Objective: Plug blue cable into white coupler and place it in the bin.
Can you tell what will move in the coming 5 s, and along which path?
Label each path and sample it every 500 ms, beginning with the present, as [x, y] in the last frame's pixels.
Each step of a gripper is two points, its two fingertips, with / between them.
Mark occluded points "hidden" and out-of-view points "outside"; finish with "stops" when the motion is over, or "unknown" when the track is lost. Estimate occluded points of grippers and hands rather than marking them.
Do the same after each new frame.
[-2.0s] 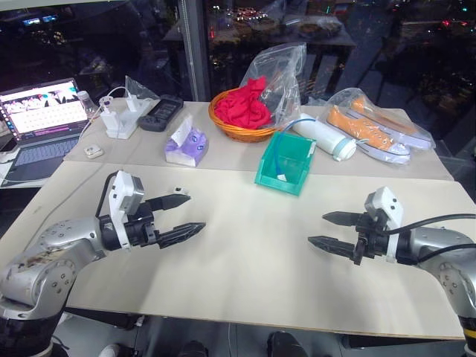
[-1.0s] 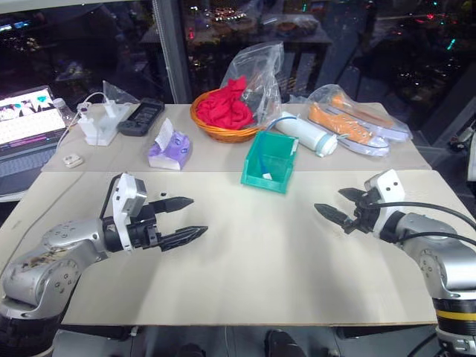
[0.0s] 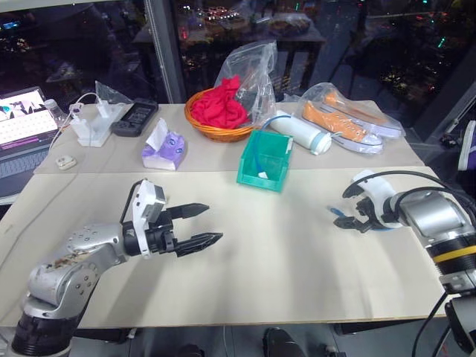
blue network cable: [364, 223] [348, 227] [310, 230] [296, 233] [282, 237] [276, 238] [275, 239] [282, 217] [289, 206] [295, 211] [297, 208]
left gripper: [210, 207]/[223, 234] [207, 206]/[222, 234] [210, 209]/[223, 237] [220, 219]/[228, 248] [230, 230]/[232, 258] [237, 237]/[237, 259] [234, 249]/[234, 255] [245, 232]/[246, 238] [255, 224]/[256, 231] [261, 228]/[262, 234] [263, 224]/[264, 231]
right gripper: [343, 196]/[333, 222] [328, 213]/[323, 224] [294, 222]/[288, 229] [285, 221]/[277, 232] [276, 220]/[266, 235] [274, 218]/[261, 234] [279, 216]/[265, 231] [277, 230]/[266, 238] [268, 225]/[264, 224] [266, 225]/[263, 220] [266, 225]/[264, 220]

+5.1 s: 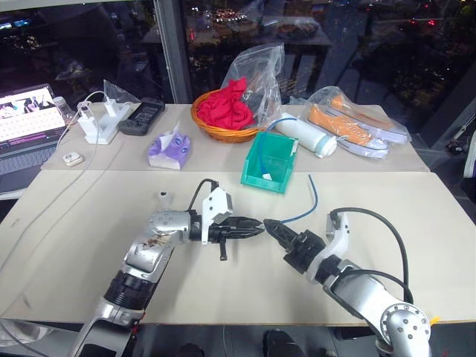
blue network cable: [297, 207] [297, 208] [297, 207] [296, 205] [295, 205] [294, 204] [295, 197] [296, 189] [297, 187] [302, 178] [315, 152]
white coupler: [164, 197] [164, 197] [164, 197] [164, 197] [164, 197] [165, 197] [167, 196] [170, 196] [173, 196] [194, 198] [257, 216]
left gripper: [263, 223]/[265, 230] [264, 225]/[265, 232] [263, 224]/[264, 231] [261, 223]/[263, 229] [260, 220]/[264, 232] [249, 217]/[257, 233] [198, 214]/[216, 222] [147, 211]/[176, 210] [158, 195]/[185, 194] [193, 197]/[204, 198] [262, 214]/[270, 220]
right gripper: [266, 225]/[264, 220] [271, 228]/[268, 222] [272, 226]/[269, 220] [271, 224]/[268, 218] [270, 225]/[266, 219] [269, 224]/[266, 219] [269, 218]/[266, 212] [269, 211]/[266, 205] [269, 207]/[267, 201] [273, 202]/[270, 196] [282, 191]/[279, 186]

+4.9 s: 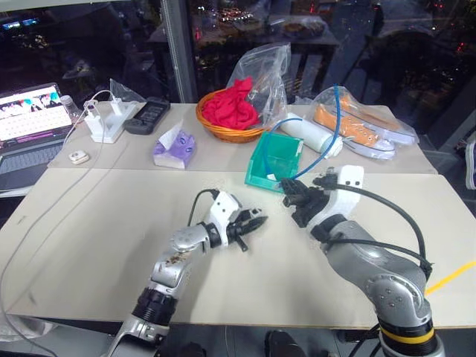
blue network cable: [320, 144] [297, 183] [303, 183] [298, 177] [288, 184] [285, 187] [278, 188] [265, 193] [254, 198] [240, 203] [239, 205]
white coupler: [255, 213] [266, 231] [274, 234] [271, 234] [272, 235] [272, 237] [269, 238] [263, 239] [256, 241] [247, 243] [246, 243]
left gripper: [260, 210]/[269, 216] [270, 229]/[278, 236] [277, 231]/[285, 239] [276, 231]/[284, 238] [276, 232]/[284, 239] [276, 234]/[284, 240] [273, 235]/[281, 241] [266, 236]/[275, 243] [259, 237]/[268, 244] [250, 239]/[259, 246] [249, 239]/[258, 246]
right gripper: [284, 184]/[281, 179] [276, 218]/[273, 212] [282, 221]/[279, 215] [281, 222]/[278, 216] [279, 230]/[275, 224] [279, 232]/[274, 227] [276, 233]/[272, 229] [270, 234]/[265, 232] [262, 237]/[257, 236] [252, 238]/[248, 238] [252, 238]/[247, 237]

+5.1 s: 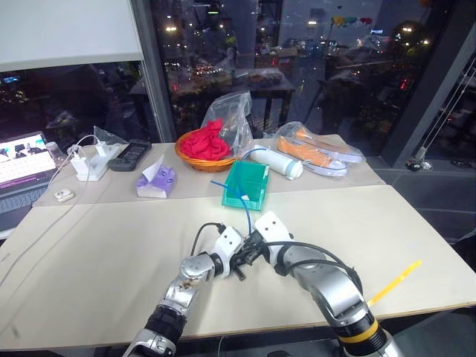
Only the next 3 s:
blue network cable: [239, 205] [261, 203] [283, 182] [298, 133] [289, 139] stops
white coupler: [246, 242] [261, 242] [271, 222] [270, 172] [264, 170] [257, 167] [257, 167]
left gripper: [249, 239]/[258, 245] [253, 228]/[265, 240] [253, 220]/[267, 236] [246, 220]/[261, 235] [234, 214]/[250, 230] [190, 192]/[209, 202] [136, 181]/[160, 181]
right gripper: [252, 237]/[248, 237] [269, 232]/[264, 231] [282, 209]/[277, 206] [284, 157]/[281, 152] [294, 136]/[286, 131] [326, 158]/[300, 166] [321, 187]/[300, 191]

